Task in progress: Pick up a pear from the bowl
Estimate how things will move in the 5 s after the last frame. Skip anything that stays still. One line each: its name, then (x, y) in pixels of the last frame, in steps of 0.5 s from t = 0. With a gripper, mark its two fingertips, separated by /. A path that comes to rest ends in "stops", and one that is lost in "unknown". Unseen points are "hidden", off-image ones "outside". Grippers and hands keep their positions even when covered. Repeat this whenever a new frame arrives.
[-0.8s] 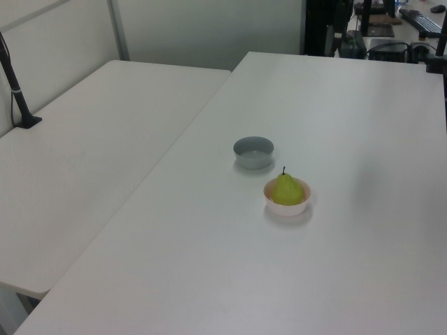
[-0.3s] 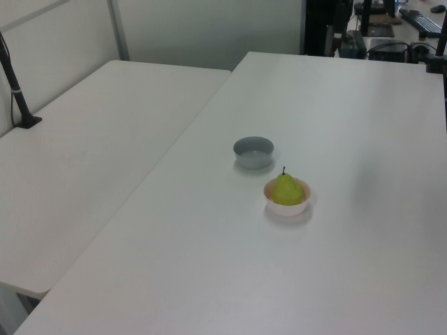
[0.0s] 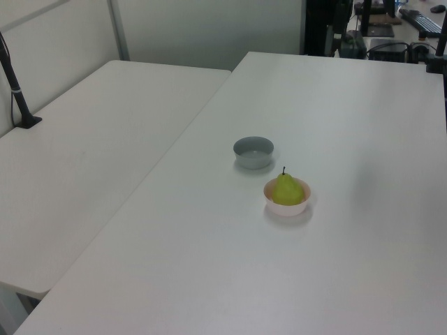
green pear: (287, 191) (287, 191) (287, 191) (287, 191) (287, 191) (287, 191) (287, 191) (287, 191) (287, 188) (293, 158) (313, 93)
gripper: (340, 39)/(335, 49) (339, 40)/(336, 50) (336, 41)/(342, 51) (334, 57)/(344, 68) (329, 80)/(337, 91) (314, 117)/(317, 132) (296, 160)/(296, 178) (290, 177)/(290, 194) (288, 184)/(288, 196) (293, 153)/(293, 163) (317, 86)/(314, 94)

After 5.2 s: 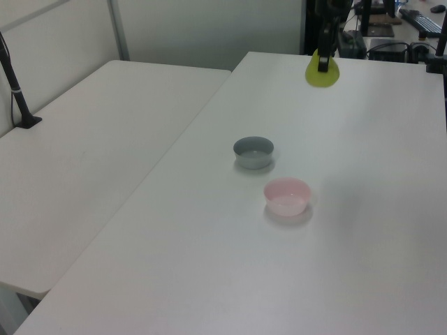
green pear: (322, 69) (332, 48) (336, 42) (329, 63) (324, 84) (321, 99) (321, 104) stops
gripper: (326, 64)/(322, 71) (335, 43)/(334, 50) (339, 38)/(337, 45) (331, 59)/(328, 66) (328, 80)/(325, 87) (324, 96)/(322, 104) (323, 100)/(321, 108) (322, 85)/(317, 97) (330, 61)/(323, 72) (354, 34)/(344, 43) (351, 32)/(343, 42)

